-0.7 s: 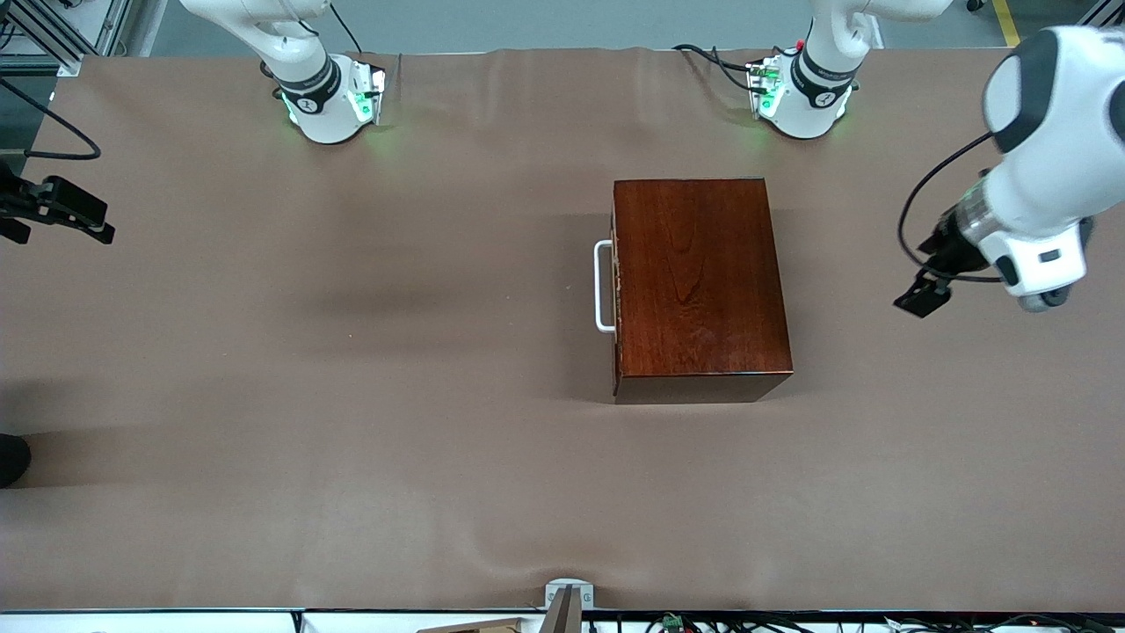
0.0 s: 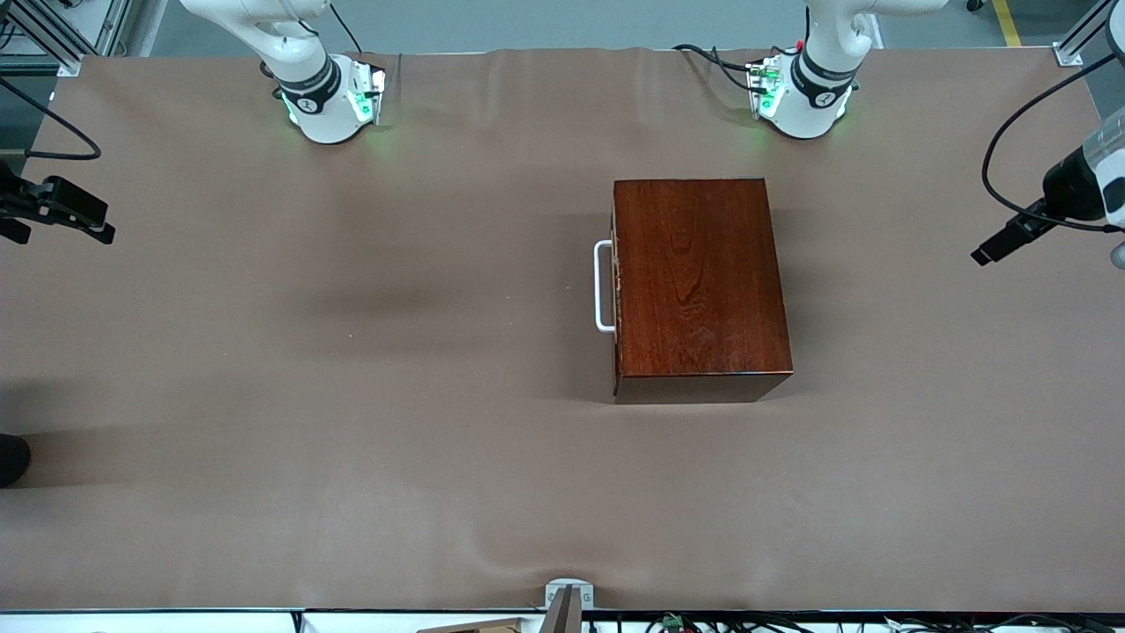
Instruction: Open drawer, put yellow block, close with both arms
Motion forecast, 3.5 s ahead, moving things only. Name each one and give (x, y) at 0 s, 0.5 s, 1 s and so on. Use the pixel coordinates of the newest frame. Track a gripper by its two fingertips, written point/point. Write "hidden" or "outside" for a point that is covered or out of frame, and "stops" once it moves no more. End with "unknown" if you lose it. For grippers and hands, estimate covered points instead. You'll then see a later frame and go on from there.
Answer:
robot's left gripper: (980, 259)/(1025, 226) (963, 233)/(1026, 216) (976, 211)/(1051, 209) (962, 213)/(1041, 214) (961, 210)/(1039, 211) (957, 204)/(1034, 205) (955, 224)/(1032, 225) (954, 224)/(1031, 225)

